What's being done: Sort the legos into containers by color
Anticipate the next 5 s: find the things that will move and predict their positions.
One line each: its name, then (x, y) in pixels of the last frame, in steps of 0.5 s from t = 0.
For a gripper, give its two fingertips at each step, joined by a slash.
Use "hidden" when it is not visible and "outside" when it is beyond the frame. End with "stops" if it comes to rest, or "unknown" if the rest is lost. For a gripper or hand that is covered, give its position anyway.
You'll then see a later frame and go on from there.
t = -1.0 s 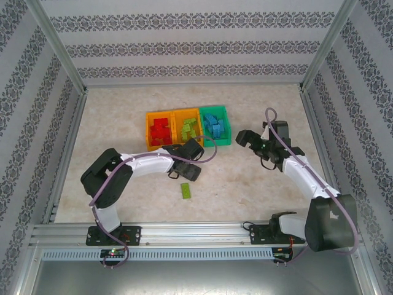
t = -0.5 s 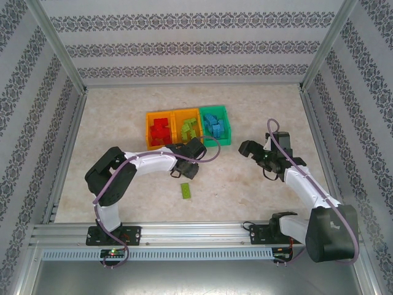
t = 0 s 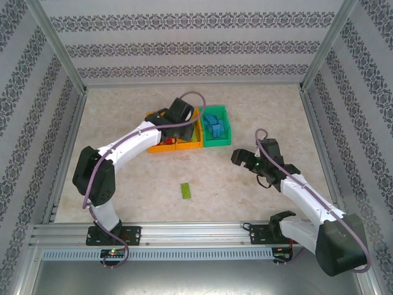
lime green lego brick: (185, 191) (185, 191) (185, 191) (185, 191) hidden hidden hidden (187, 129) stops
lime green lego brick: hidden (186, 127) (186, 128) (184, 133) (183, 134) stops
robot's left gripper: (183, 130)/(189, 132) (187, 118)/(192, 119) (186, 118)/(193, 118) (181, 124)/(192, 124) (168, 121)/(187, 121) (142, 131)/(164, 127) (135, 138)/(157, 134) (129, 142)/(151, 137) (125, 142)/(148, 137) (108, 149)/(132, 145) (108, 150)/(131, 149)
robot's right gripper: (235, 156)/(253, 163) (204, 175)/(224, 173) (186, 184)/(203, 179) (181, 191)/(197, 184) (188, 191)/(195, 188) (185, 172)/(191, 171) (183, 122)/(188, 123) (180, 124)/(189, 126) (190, 116)/(208, 116) (258, 137)/(281, 139) (263, 134)/(285, 136)

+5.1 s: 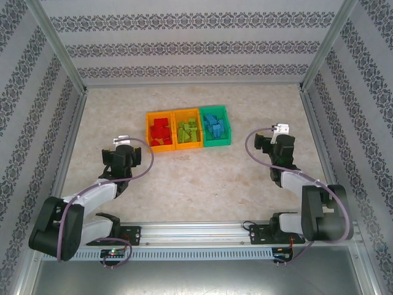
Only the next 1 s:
robot's left gripper: (110, 150)/(133, 149) (118, 140)/(140, 141) (115, 139)/(136, 139)

